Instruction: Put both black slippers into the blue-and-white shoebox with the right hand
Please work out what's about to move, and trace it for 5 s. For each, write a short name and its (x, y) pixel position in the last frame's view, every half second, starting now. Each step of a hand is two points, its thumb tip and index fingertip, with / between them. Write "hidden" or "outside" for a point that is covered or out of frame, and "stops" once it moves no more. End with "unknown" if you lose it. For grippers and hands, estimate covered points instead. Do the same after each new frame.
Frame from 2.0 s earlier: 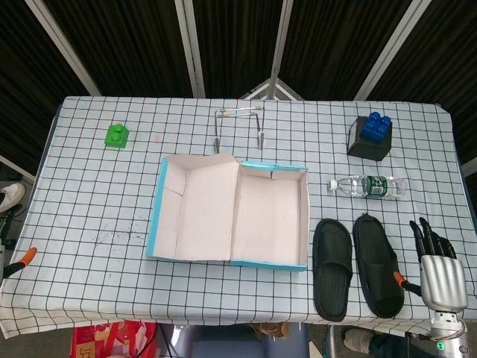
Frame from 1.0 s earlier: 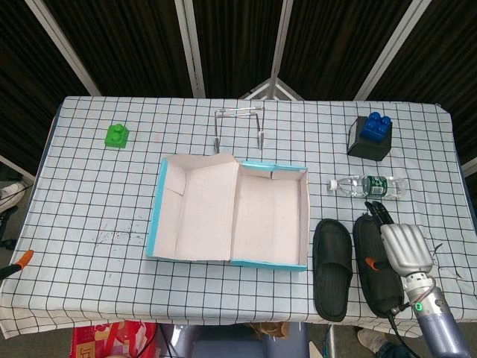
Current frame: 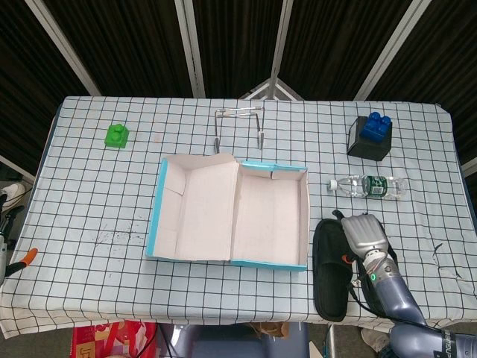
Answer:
black slipper: (332, 269) (332, 269) (332, 269) (332, 268) (330, 264) (330, 263) (330, 263) (330, 263) (330, 264) (329, 264) (331, 259)
left robot hand: (37, 249)/(22, 207) (40, 250)/(28, 209) (43, 251)/(33, 210) (44, 251)/(34, 210) (42, 250)/(33, 210) (40, 249)/(30, 209) (38, 244)/(23, 204) (38, 238)/(18, 199) (36, 240)/(16, 200) (36, 240)/(17, 200) (36, 240)/(20, 200)
right robot hand: (343, 257)/(333, 212) (347, 254)/(336, 210) (352, 260)/(342, 215) (347, 264)/(341, 219) (342, 260)/(332, 215) (344, 257)/(334, 211) (341, 259)/(334, 210) (337, 261)/(333, 213) (332, 258)/(326, 213) (330, 256)/(324, 219) (333, 251)/(327, 215)

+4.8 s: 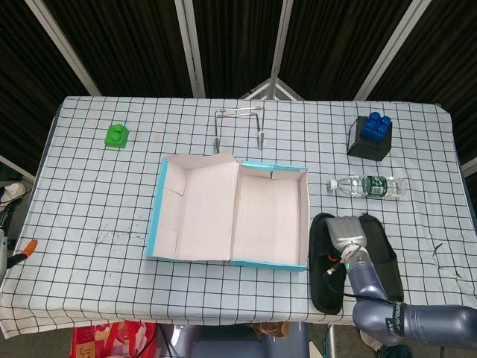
black slipper: (328, 263) (335, 255) (343, 239) (318, 213) (284, 196) (270, 193) (267, 204) (259, 213) (254, 220) (249, 224) (246, 225)
blue-and-white shoebox: (230, 213) (230, 213) (230, 213) (230, 213) (230, 213) (230, 213) (230, 213) (230, 216) (229, 219) (226, 222) (222, 225)
left robot hand: (36, 240)/(18, 200) (37, 241)/(21, 201) (36, 240)/(19, 199) (42, 237)/(22, 197) (48, 238)/(31, 197) (49, 238)/(33, 197) (49, 237)/(33, 196) (48, 237)/(30, 196) (44, 236)/(26, 195) (42, 235)/(23, 195) (41, 234)/(22, 194)
right robot hand: (329, 254)/(323, 219) (336, 248)/(332, 211) (346, 233)/(341, 193) (323, 207)/(319, 163) (294, 196)/(295, 152) (281, 197)/(285, 154) (276, 207)/(279, 167) (268, 215)/(269, 177) (262, 221)/(261, 183) (256, 224)/(255, 187) (252, 225)/(250, 190)

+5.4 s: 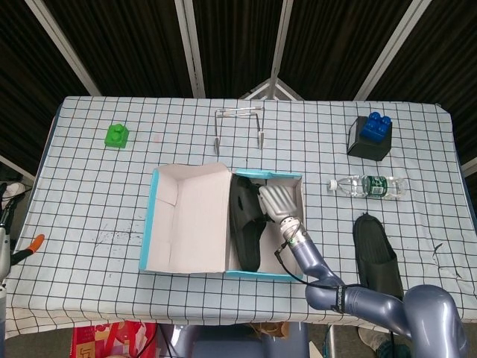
black slipper: (247, 222) (249, 224) (249, 224) (254, 225) (261, 227) stops
right robot hand: (254, 222)/(251, 186) (253, 222)/(251, 186) (255, 223)/(249, 182) (262, 217)/(254, 176) (280, 213)/(271, 170) (334, 218)/(328, 172) (398, 248)/(397, 201) (417, 293)/(415, 246) (403, 303)/(400, 258) (392, 305)/(388, 261) (384, 302)/(380, 260)

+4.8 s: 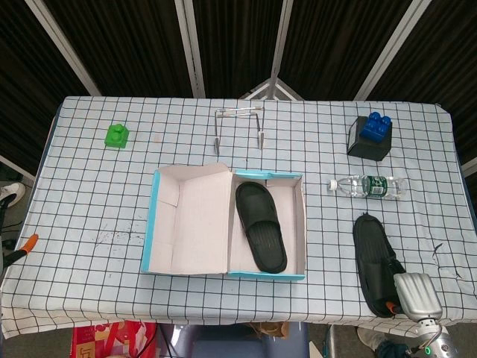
black slipper: (378, 266) (374, 268) (368, 265) (373, 242) (348, 201) (305, 197) (286, 204) (303, 197) (304, 204) (296, 212) (290, 219)
left robot hand: (37, 235)/(16, 194) (39, 235)/(18, 195) (39, 235)/(17, 195) (37, 235)/(16, 194) (37, 235)/(15, 195) (36, 234)/(14, 194) (36, 234)/(15, 194) (42, 233)/(23, 192) (46, 230)/(28, 189) (40, 227)/(18, 187) (42, 227)/(20, 188)
right robot hand: (388, 303)/(383, 259) (379, 302)/(376, 261) (378, 296)/(377, 257) (386, 275)/(386, 232) (363, 234)/(366, 189) (320, 225)/(321, 182) (298, 230)/(299, 188) (307, 223)/(319, 185) (305, 230)/(324, 196) (296, 238)/(316, 205) (291, 245)/(310, 211)

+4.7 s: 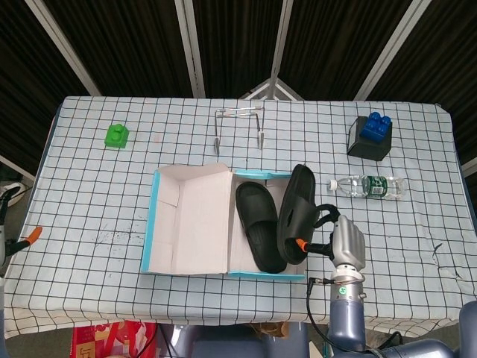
black slipper: (261, 227) (253, 230) (249, 232) stops
black slipper: (297, 215) (286, 222) (285, 225) (283, 223) (285, 215) (277, 216) (270, 225) (271, 228) stops
blue-and-white shoebox: (226, 222) (219, 225) (214, 227) (211, 228) stops
right robot hand: (297, 240)/(316, 208) (287, 249)/(306, 212) (287, 252)/(303, 216) (286, 249)/(302, 213) (288, 242)/(303, 207) (282, 243)/(296, 207) (277, 250)/(289, 213) (278, 252)/(290, 217) (280, 254)/(292, 219) (281, 256)/(292, 221) (277, 254)/(289, 219)

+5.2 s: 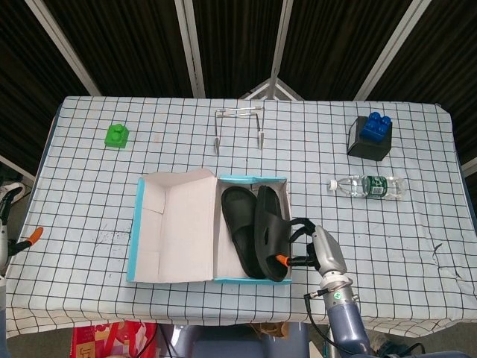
blue-and-white shoebox: (210, 228) (212, 228) (214, 229) (215, 229) (217, 228) (217, 229) (216, 232) (217, 234) stops
right robot hand: (277, 257)/(289, 222) (277, 256)/(288, 222) (279, 255)/(291, 222) (277, 257)/(288, 224) (276, 257)/(286, 224) (276, 260)/(287, 225) (276, 257)/(286, 220) (276, 257)/(285, 217) (283, 252)/(291, 211) (306, 239)/(319, 192) (327, 235)/(344, 181)

